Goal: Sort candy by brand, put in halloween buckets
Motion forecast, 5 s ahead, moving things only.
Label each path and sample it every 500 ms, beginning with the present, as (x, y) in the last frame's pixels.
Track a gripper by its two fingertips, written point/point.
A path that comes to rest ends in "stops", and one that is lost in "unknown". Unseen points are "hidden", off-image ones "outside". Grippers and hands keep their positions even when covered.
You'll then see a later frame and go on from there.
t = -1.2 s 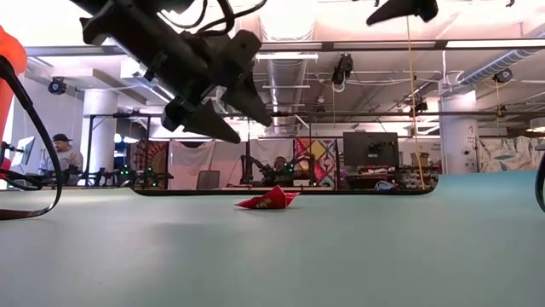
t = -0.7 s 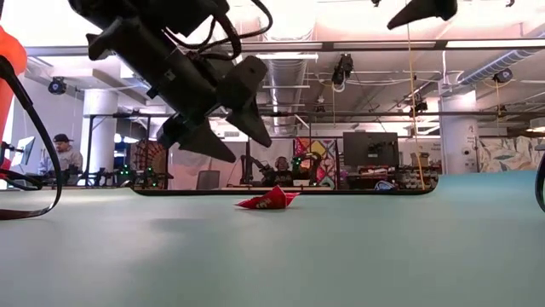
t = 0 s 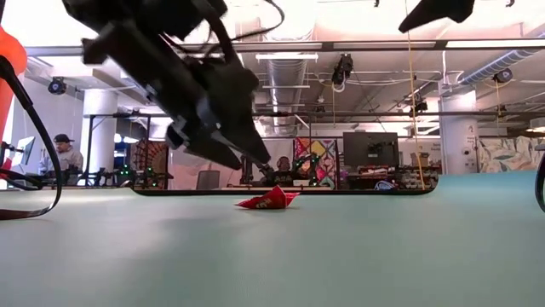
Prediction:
red candy packet: (269, 200) (262, 198) (246, 164) (189, 44) hidden hidden hidden hidden hidden hidden hidden
robot's left gripper: (241, 164)/(266, 157) (266, 212)/(292, 214) (253, 215)/(260, 214) outside outside outside outside (258, 13)/(259, 12) (158, 63)/(158, 63) (149, 85)/(149, 85) (145, 103)/(145, 103)
robot's right gripper: (395, 4)/(400, 37) (406, 22)/(413, 56) (416, 18)/(417, 46) (373, 1)/(383, 35) outside/(326, 23) outside outside outside (426, 10)/(426, 10) (410, 51)/(410, 52) (403, 95)/(403, 95)

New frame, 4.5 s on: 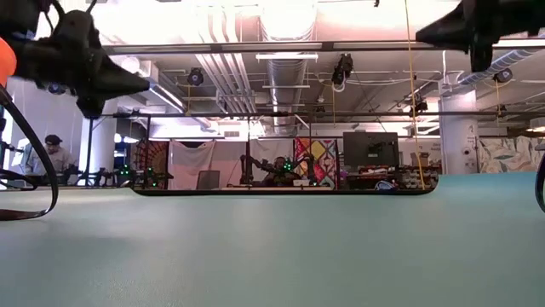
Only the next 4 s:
robot's left gripper: (149, 85)/(149, 85) (145, 103)/(145, 103) (138, 68)/(138, 68) (140, 61)/(140, 61) (133, 74)/(133, 74) (134, 83)/(133, 83) stops
robot's right gripper: (410, 51)/(410, 52) (403, 95)/(403, 95) (426, 86)/(426, 86) (427, 103)/(427, 103) stops

